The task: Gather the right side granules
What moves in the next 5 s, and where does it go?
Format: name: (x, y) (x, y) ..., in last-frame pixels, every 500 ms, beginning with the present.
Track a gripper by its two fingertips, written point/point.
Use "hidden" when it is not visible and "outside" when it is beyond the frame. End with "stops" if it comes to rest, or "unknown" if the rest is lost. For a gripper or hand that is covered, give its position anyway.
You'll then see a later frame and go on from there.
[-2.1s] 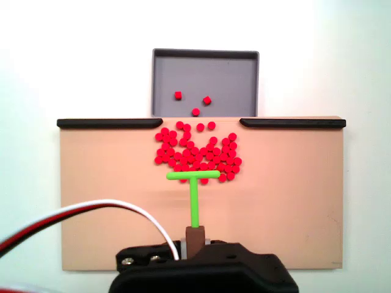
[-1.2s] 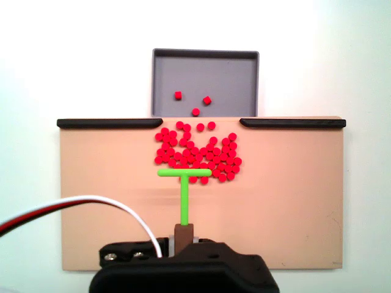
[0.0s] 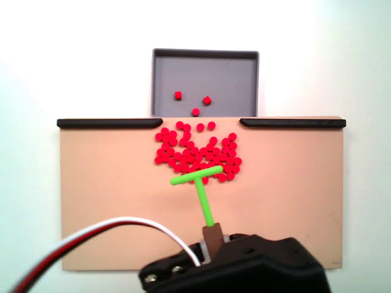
green T-shaped pusher with brown handle: (205, 209) (258, 226) (279, 225) (288, 210) (289, 198) (287, 194) (284, 190) (281, 183) (279, 181) (278, 181) (275, 179)
black robot gripper: (200, 246)/(229, 239) (269, 260)/(290, 244) (296, 255)/(312, 235) (306, 236)/(319, 215) (309, 220)/(318, 199) (307, 216)/(315, 194) (304, 211)/(312, 189) (301, 205)/(309, 183) (298, 203)/(307, 181) (297, 203)/(305, 181) (294, 202)/(303, 180)

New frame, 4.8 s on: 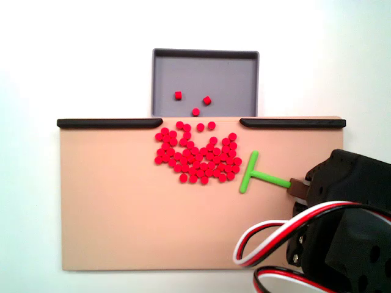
green T-shaped pusher with brown handle: (278, 181) (270, 177) (264, 173) (261, 169) (257, 166) (257, 164) (266, 164) (276, 159) (223, 180) (197, 194) (189, 203)
black robot gripper: (297, 203)/(305, 181) (289, 199)/(298, 177) (283, 196)/(293, 175) (278, 193)/(289, 171) (275, 189)/(285, 168) (274, 188)/(285, 167) (284, 188)/(295, 167) (284, 192)/(305, 173) (216, 211)/(242, 205) (183, 225)/(211, 225) (175, 236)/(203, 237)

